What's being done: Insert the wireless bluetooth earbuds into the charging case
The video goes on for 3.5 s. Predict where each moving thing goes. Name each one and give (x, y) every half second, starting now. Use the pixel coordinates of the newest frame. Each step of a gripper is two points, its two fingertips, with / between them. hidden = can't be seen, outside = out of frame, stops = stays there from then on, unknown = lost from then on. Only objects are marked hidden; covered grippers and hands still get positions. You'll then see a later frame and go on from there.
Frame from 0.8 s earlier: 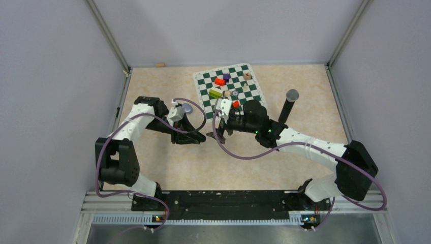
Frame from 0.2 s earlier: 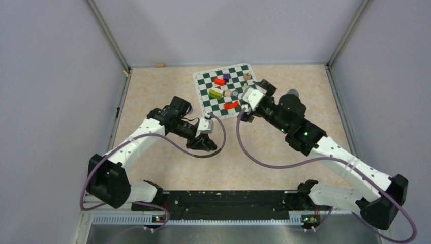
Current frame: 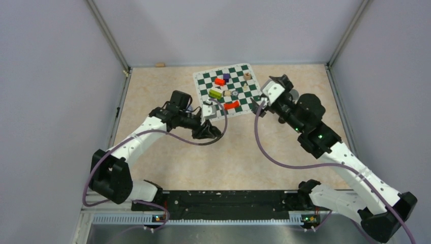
black oval charging case: (217, 133) (226, 129) (225, 126) stops
robot's left gripper: (215, 132)/(215, 137) (228, 130)/(231, 132) (223, 130)/(227, 130) (221, 128)/(229, 126) (216, 127)/(227, 125) (209, 113)/(221, 114) (145, 79)/(168, 82) (136, 112)/(160, 115)
robot's right gripper: (251, 97)/(269, 77) (257, 101)/(277, 84) (257, 101)/(276, 85) (257, 101)/(276, 84) (257, 101)/(276, 84) (258, 102)/(277, 85) (281, 100)/(307, 86) (300, 107)/(330, 102)

